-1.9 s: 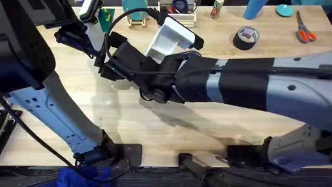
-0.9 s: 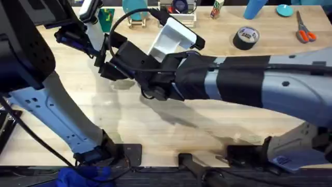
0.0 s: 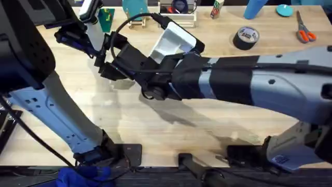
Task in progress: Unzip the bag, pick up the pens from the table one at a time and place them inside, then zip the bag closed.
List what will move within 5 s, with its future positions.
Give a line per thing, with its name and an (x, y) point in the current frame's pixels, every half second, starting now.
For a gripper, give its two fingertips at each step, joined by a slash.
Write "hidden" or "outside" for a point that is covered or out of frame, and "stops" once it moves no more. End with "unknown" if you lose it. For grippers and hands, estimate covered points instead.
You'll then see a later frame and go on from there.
robot's left gripper: (134, 54)/(131, 73) (134, 54)/(131, 73) (134, 54)/(131, 73) (134, 54)/(131, 73) (134, 54)/(131, 73) (140, 47)/(138, 67) (150, 52)/(148, 72) (158, 55)/(155, 75) (158, 58)/(156, 71) (157, 65)/(157, 65) (157, 65)/(157, 65)
robot's right gripper: (146, 66)/(146, 66) (145, 65)/(145, 65) (144, 58)/(144, 58) stops

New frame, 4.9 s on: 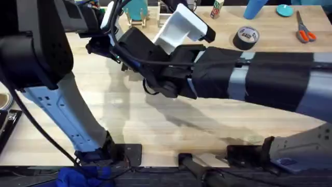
robot's right gripper: (145, 56)/(145, 56) (153, 55)/(153, 55) (162, 55)/(162, 55) (170, 54)/(171, 54) (183, 54)/(183, 54) (199, 50)/(199, 50) (201, 49)/(201, 49) (191, 42)/(219, 52) (183, 53)/(214, 50) (178, 64)/(206, 51) (177, 67)/(204, 52)

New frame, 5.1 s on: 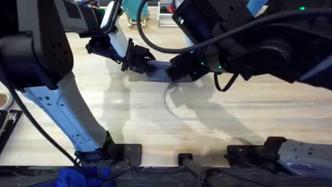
robot's left gripper: (157, 65)/(157, 65) (159, 57)/(156, 74) stops
robot's right gripper: (177, 67)/(204, 52) (178, 67)/(204, 52) (178, 69)/(205, 54) (175, 72)/(201, 56) (172, 75)/(198, 59) (169, 76)/(192, 62) (166, 76)/(188, 63) (166, 75)/(189, 62) (165, 74)/(188, 61) (166, 74)/(187, 62) (170, 72)/(184, 64)

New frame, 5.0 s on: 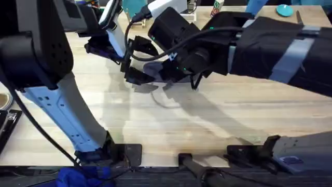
robot's left gripper: (159, 57)/(156, 76) (159, 57)/(156, 76) (159, 56)/(156, 76) (158, 65)/(157, 65) stops
robot's right gripper: (170, 72)/(184, 64) (178, 67)/(178, 67) (179, 66)/(179, 66) (179, 66)/(179, 66) (179, 66)/(179, 66) (190, 65)/(190, 65) (203, 64)/(203, 64) (210, 63)/(210, 63) (213, 63)/(213, 63) (216, 68)/(216, 68) (215, 73)/(215, 73)

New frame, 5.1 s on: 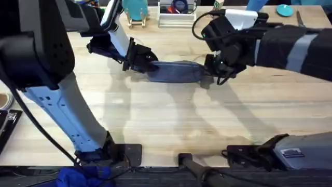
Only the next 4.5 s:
robot's left gripper: (159, 65)/(159, 65) (159, 65)/(159, 65) (158, 64)/(158, 64) (159, 57)/(157, 71) (156, 55)/(153, 73) (156, 48)/(154, 66) (153, 36)/(155, 48) (150, 23)/(153, 39) (141, 24)/(151, 32) (120, 21)/(143, 25)
robot's right gripper: (214, 74)/(214, 74) (213, 75)/(213, 75) (212, 66)/(236, 72) (213, 58)/(239, 64) (214, 59)/(240, 64) (212, 56)/(239, 59) (210, 51)/(237, 53) (211, 52)/(237, 53) (211, 52)/(237, 53) (214, 54)/(242, 56)

